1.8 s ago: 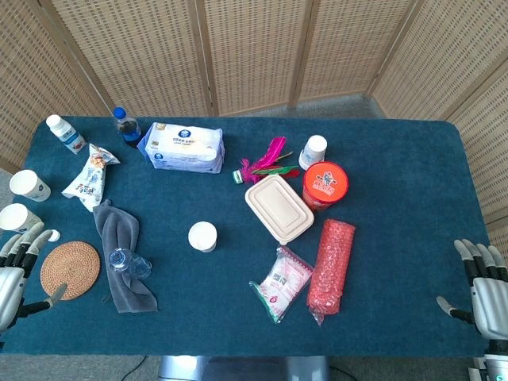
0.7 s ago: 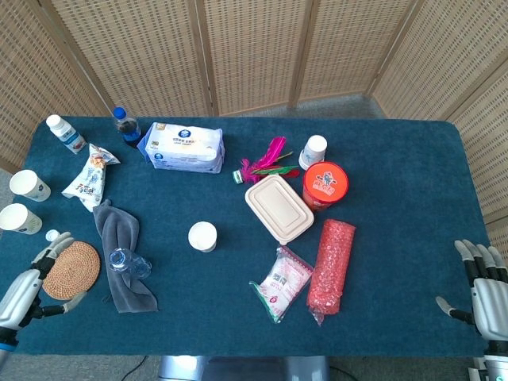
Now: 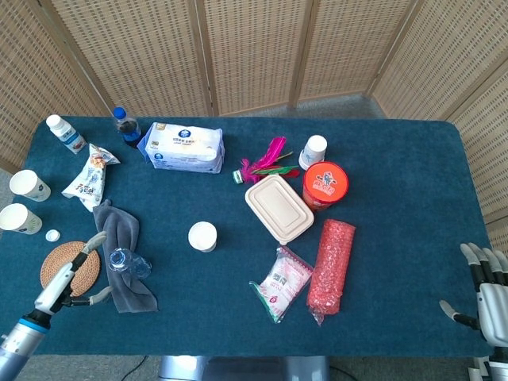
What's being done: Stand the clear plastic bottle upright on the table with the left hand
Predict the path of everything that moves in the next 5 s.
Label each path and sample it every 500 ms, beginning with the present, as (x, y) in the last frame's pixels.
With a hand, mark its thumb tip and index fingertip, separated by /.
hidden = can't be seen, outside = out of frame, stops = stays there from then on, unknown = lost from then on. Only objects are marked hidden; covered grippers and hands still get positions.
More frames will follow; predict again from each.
clear plastic bottle: (131, 264) (131, 264) (131, 264) (131, 263) (130, 259) (121, 241) (127, 224) (137, 214) (145, 211) (152, 208) (159, 205)
left robot hand: (110, 288)/(106, 234) (125, 283)/(121, 232) (132, 279)/(132, 235) (137, 274)/(142, 239) (137, 264)/(149, 244) (131, 251)/(143, 229) (138, 233)/(149, 213) (146, 223)/(159, 205) (153, 221)/(167, 201) (159, 223)/(176, 202) (165, 224)/(185, 204)
right robot hand: (441, 302)/(462, 244) (446, 304)/(469, 248) (449, 305)/(474, 249) (452, 307)/(478, 250) (454, 307)/(480, 251) (455, 308)/(482, 252) (459, 310)/(488, 255) (462, 311)/(492, 257) (464, 312)/(496, 258) (467, 314)/(500, 259) (471, 316)/(505, 262)

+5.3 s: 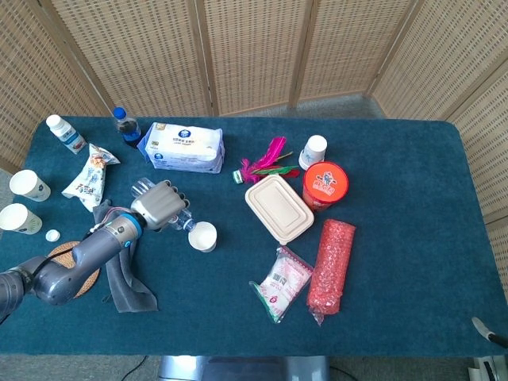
clear plastic bottle: (162, 204) (165, 202) (166, 202) (161, 210) (161, 216) (166, 226) (160, 237) (142, 233) (150, 224) (158, 215) (164, 213)
left robot hand: (167, 223)/(189, 204) (172, 221)/(194, 203) (173, 222)/(194, 204) (168, 229)/(189, 208) (171, 229)/(184, 206) (176, 233)/(187, 211) (169, 241)/(181, 223) (150, 236)/(163, 219) (157, 226)/(169, 210) (165, 217)/(176, 201) (171, 214)/(182, 197)
right robot hand: (473, 318)/(506, 264) (476, 320)/(506, 265) (477, 321)/(506, 266) (475, 320)/(506, 265) (466, 317)/(499, 263) (457, 316)/(486, 263) (454, 315)/(483, 262) (453, 314)/(482, 261) (456, 316)/(486, 263) (459, 317)/(490, 263) (461, 316)/(493, 263)

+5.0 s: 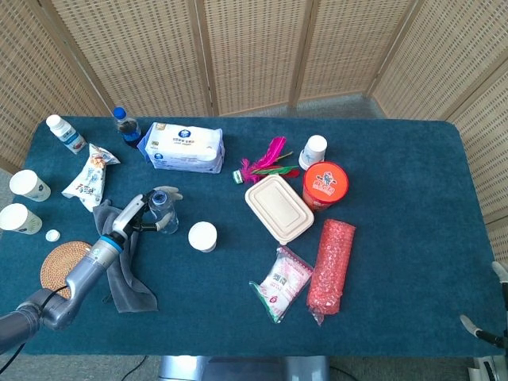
left robot hand: (171, 214)/(182, 197) (173, 216)/(184, 198) (172, 217)/(182, 195) (171, 216)/(176, 189) (171, 217)/(174, 185) (171, 219)/(172, 184) (170, 221)/(171, 186) (167, 223)/(168, 187) (157, 222)/(159, 184) (132, 224)/(133, 184) (95, 239)/(94, 196)
right robot hand: (461, 316)/(493, 263) (461, 315)/(492, 262) (460, 315)/(492, 262) (460, 315)/(491, 262) (460, 315)/(491, 262) (461, 315)/(492, 262) (461, 315)/(492, 262) (459, 314)/(490, 261) (458, 313)/(488, 259) (455, 309)/(485, 255) (450, 301)/(477, 246)

